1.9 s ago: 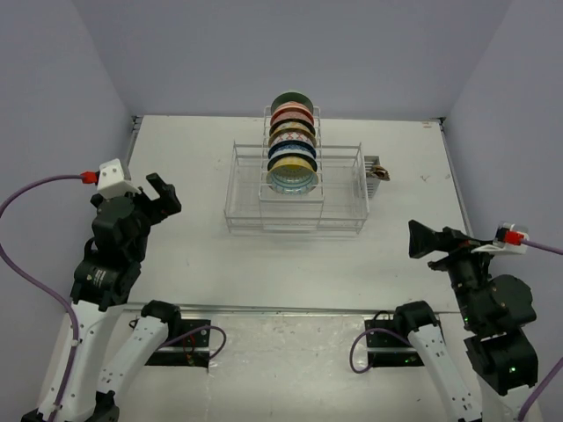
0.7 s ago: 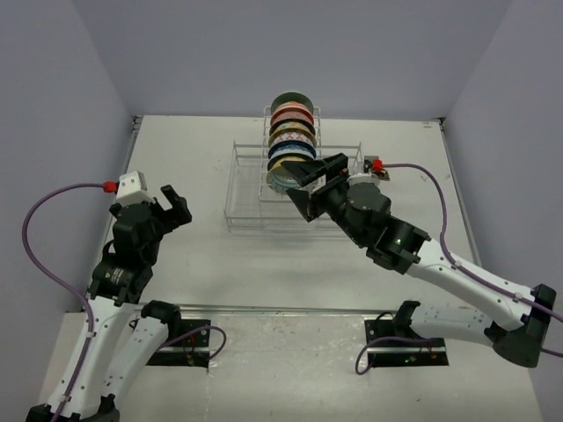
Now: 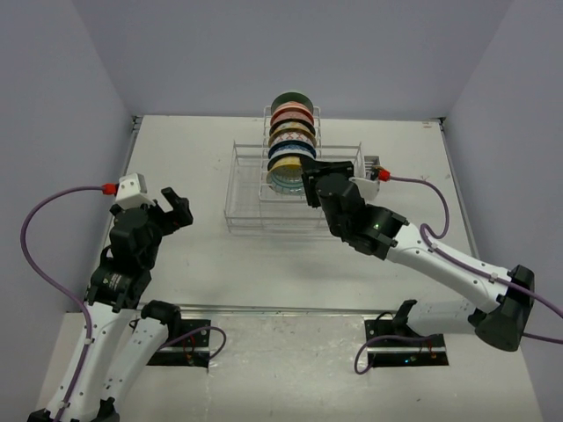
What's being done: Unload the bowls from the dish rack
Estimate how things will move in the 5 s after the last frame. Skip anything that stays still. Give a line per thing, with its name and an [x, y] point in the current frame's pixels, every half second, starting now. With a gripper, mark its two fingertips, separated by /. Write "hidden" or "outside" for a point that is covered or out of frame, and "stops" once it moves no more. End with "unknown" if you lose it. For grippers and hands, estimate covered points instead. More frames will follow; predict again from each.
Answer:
yellow bowl with teal interior: [292, 176] [292, 176] [292, 174] [292, 172] [292, 169] [284, 175] [280, 189] [332, 254] [350, 279] stops
robot's left gripper: [153, 209]/[186, 200] [154, 209]/[187, 199] [156, 209]/[188, 200] [156, 208]/[188, 200] [156, 208]/[188, 200] [156, 208]/[188, 199] [155, 207]/[188, 198] [155, 207]/[188, 199] [155, 207]/[188, 199] [160, 204]/[194, 197] [252, 178]/[287, 193]
robot's right gripper: [303, 159]/[305, 174] [298, 156]/[298, 162] [292, 159]/[292, 160] [291, 160]/[291, 161] [292, 159]/[292, 160] [278, 163]/[278, 164] [264, 186]/[264, 186] [315, 267]/[316, 266] [338, 292]/[339, 291] [320, 283]/[339, 273] [349, 227]/[374, 226]

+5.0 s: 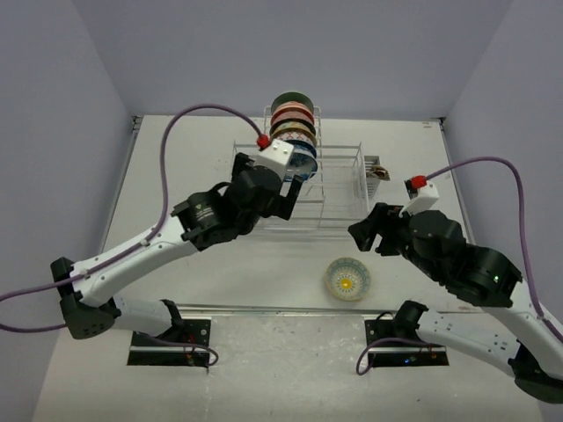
blue and white floral bowl: [292, 164] hidden hidden hidden [302, 160] [306, 167] [313, 181] [325, 200] [340, 236] [346, 262] [344, 269]
robot's left gripper: [252, 178]/[288, 193] [263, 148]/[289, 163] [273, 145]/[286, 153] [276, 146]/[276, 146] [278, 150]/[278, 150] [281, 150]/[281, 150] [296, 176]/[296, 176] [288, 173]/[311, 184] [200, 154]/[239, 162] [198, 168]/[238, 176] [198, 172]/[238, 179]
robot's right gripper: [349, 227]/[374, 226] [361, 229]/[385, 229] [361, 230]/[386, 229] [362, 230]/[387, 229] [362, 229]/[387, 229] [353, 223]/[379, 223] [328, 182]/[345, 180] [342, 188]/[343, 188] [365, 240]/[366, 240] [366, 270]/[367, 271] [361, 275]/[361, 276]

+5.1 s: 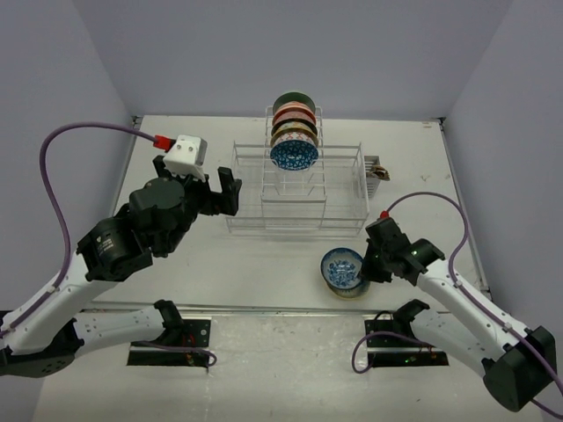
yellow bowl with teal interior: [347, 278] [341, 273] stops
robot's left gripper: [200, 172]/[239, 180] [208, 174]/[247, 183] [209, 174]/[248, 183] [213, 176]/[251, 185] [222, 173]/[260, 183] [231, 171]/[269, 181] [235, 171]/[272, 182] [244, 161]/[282, 174] [267, 136]/[297, 155] [275, 129]/[290, 139] [280, 135]/[281, 135]
robot's right gripper: [360, 276]/[360, 276] [349, 269]/[349, 269] [353, 270]/[353, 270] [352, 273]/[357, 275] [345, 268]/[366, 275] [356, 276]/[363, 278] [353, 275]/[358, 277] [353, 263]/[371, 269] [358, 257]/[380, 263] [361, 250]/[383, 254] [360, 251]/[382, 255]

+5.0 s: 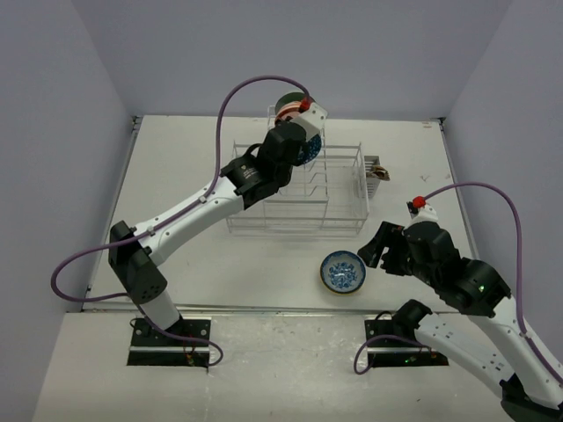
blue triangle-patterned bowl: [297, 147] [301, 149] [314, 173] [322, 188] [325, 190] [335, 208] [342, 249] [341, 269] stops
robot's left gripper: [280, 134]/[281, 134] [280, 136]/[280, 136] [294, 164]/[295, 164] [303, 183]/[303, 183] [306, 182]/[306, 182] [304, 164]/[333, 177] [258, 147]/[295, 156] [251, 156]/[288, 165] [251, 157]/[287, 167] [249, 157]/[286, 167] [248, 144]/[286, 157]
robot's right gripper: [360, 251]/[382, 255] [356, 245]/[379, 250] [345, 199]/[368, 201] [342, 190]/[352, 190] [348, 188]/[348, 188] [360, 199]/[360, 199] [364, 253]/[365, 253] [360, 273]/[360, 273] [357, 272]/[358, 272] [353, 269]/[365, 273] [355, 240]/[387, 249]

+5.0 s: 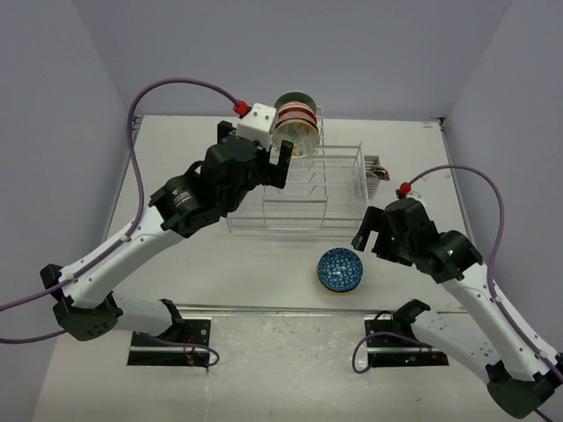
cream bowl with orange flower: [296, 139] [296, 139] [296, 139] [297, 139] [297, 139] [297, 140] [299, 142] [290, 192] [278, 255] [276, 264] [275, 267]
robot's left gripper: [247, 145]/[285, 158] [263, 110]/[295, 131] [285, 117]/[297, 128] [287, 118]/[290, 121] [286, 125]/[288, 126] [283, 125]/[283, 125] [283, 128]/[283, 128] [270, 155]/[270, 155] [261, 244]/[261, 244] [258, 258]/[258, 258] [254, 256]/[268, 257]
robot's right gripper: [354, 242]/[386, 251] [361, 236]/[393, 241] [366, 235]/[399, 237] [368, 234]/[400, 236] [370, 235]/[402, 237] [368, 234]/[401, 236] [368, 233]/[401, 235] [367, 227]/[400, 229] [366, 223]/[400, 224] [365, 223]/[399, 224] [351, 212]/[382, 208]

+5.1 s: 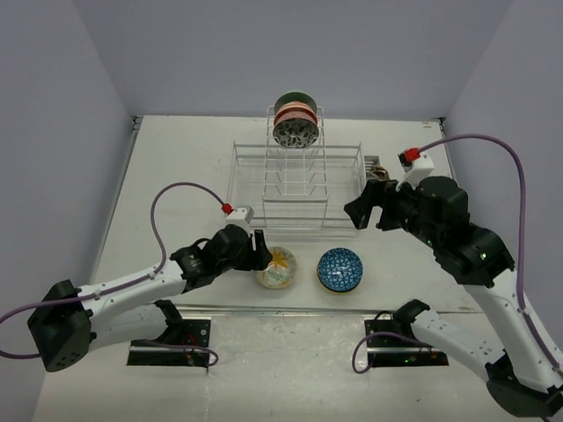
pink bowl with black leaf interior: [296, 130] [296, 130] [296, 130] [296, 130] [294, 135] [292, 141] [295, 149] [301, 160] [291, 173] [274, 204] [266, 258]
robot's left gripper: [252, 255]/[270, 256] [227, 215]/[256, 221] [206, 210]/[239, 218] [204, 214]/[237, 223] [206, 208]/[239, 217] [221, 184]/[255, 192] [254, 142]/[291, 146] [270, 146]/[294, 148] [293, 152]/[294, 152] [258, 191]/[258, 191] [252, 251]/[252, 251]
robot's right gripper: [346, 205]/[378, 201] [316, 145]/[348, 134] [309, 127]/[315, 123] [313, 126]/[315, 125] [315, 121]/[317, 121] [313, 125]/[314, 124] [315, 139]/[316, 138] [331, 147]/[332, 147] [332, 152]/[335, 151] [354, 166]/[387, 164] [362, 180]/[396, 178]

